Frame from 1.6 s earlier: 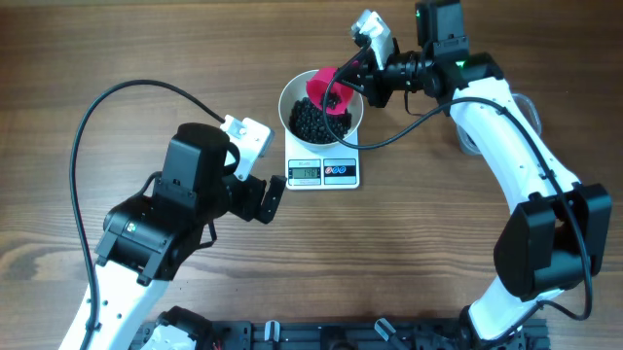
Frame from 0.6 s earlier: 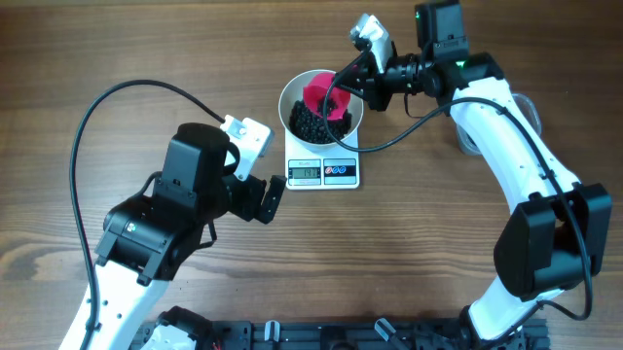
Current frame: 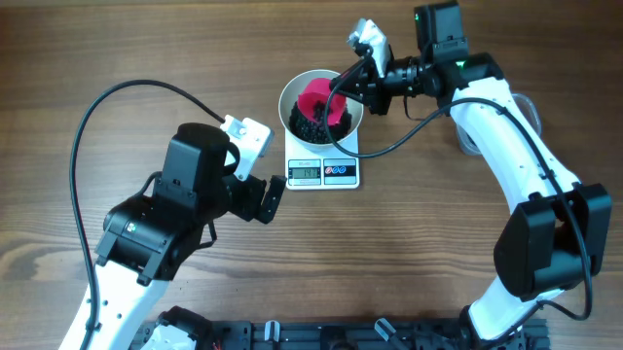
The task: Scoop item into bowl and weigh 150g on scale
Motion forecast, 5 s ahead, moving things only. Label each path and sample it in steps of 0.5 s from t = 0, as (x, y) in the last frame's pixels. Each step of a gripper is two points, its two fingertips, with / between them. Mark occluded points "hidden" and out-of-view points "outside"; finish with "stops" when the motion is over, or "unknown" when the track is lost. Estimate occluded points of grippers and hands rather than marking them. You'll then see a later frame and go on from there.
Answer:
pink measuring scoop: (326, 98) (330, 90) (332, 86) (332, 90) (332, 90) (330, 89) (332, 87) (332, 84) (332, 82) (332, 85) (335, 88)
robot's right gripper: (332, 86)/(332, 86) (336, 75)/(336, 74) (333, 80)/(333, 80) (336, 78)/(336, 78) (332, 80)/(332, 80) (335, 77)/(335, 77) (333, 80)/(333, 80) (335, 82)/(335, 81) (336, 76)/(336, 75) (335, 69)/(336, 69) (338, 75)/(338, 75)

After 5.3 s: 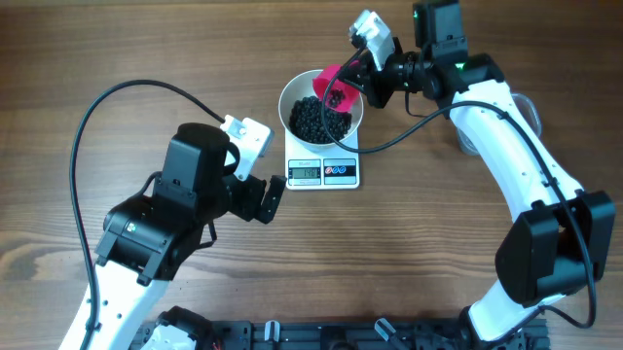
pink measuring scoop: (339, 87) (339, 85) (339, 87) (338, 86) (337, 81) (336, 79) (375, 87) (442, 99) (509, 110) (524, 114) hidden
robot's right gripper: (340, 74)/(340, 74) (340, 72)/(340, 72) (336, 80)/(336, 79) (339, 76)/(340, 75) (339, 72)/(339, 72) (332, 70)/(332, 70) (334, 72)/(334, 72) (388, 42)/(388, 42) (514, 75)/(515, 75) (524, 71)/(524, 71) (508, 64)/(509, 63)

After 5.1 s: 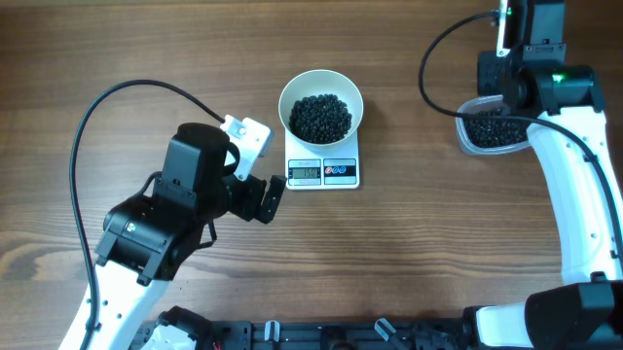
pink measuring scoop: hidden (409, 109) (409, 110) (435, 114) (467, 119) (499, 123) (506, 124) stops
robot's right gripper: (506, 63)/(507, 63) (420, 82)/(420, 83) (421, 93)/(422, 94) (524, 87)/(524, 87) (520, 97)/(543, 115) (527, 126)/(569, 160) (396, 101)/(445, 100) (388, 105)/(438, 101) (404, 135)/(456, 115) (415, 195)/(468, 175) (415, 192)/(468, 173)

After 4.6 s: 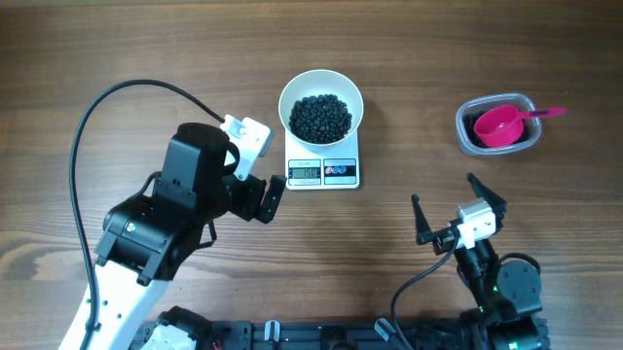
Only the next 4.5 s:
robot's left gripper: (235, 154)/(284, 181) (235, 154)/(284, 181) (235, 154)/(284, 181) (235, 154)/(284, 181) (229, 156)/(280, 185) (181, 176)/(239, 199) (178, 173)/(231, 184) (183, 184)/(233, 191) stops

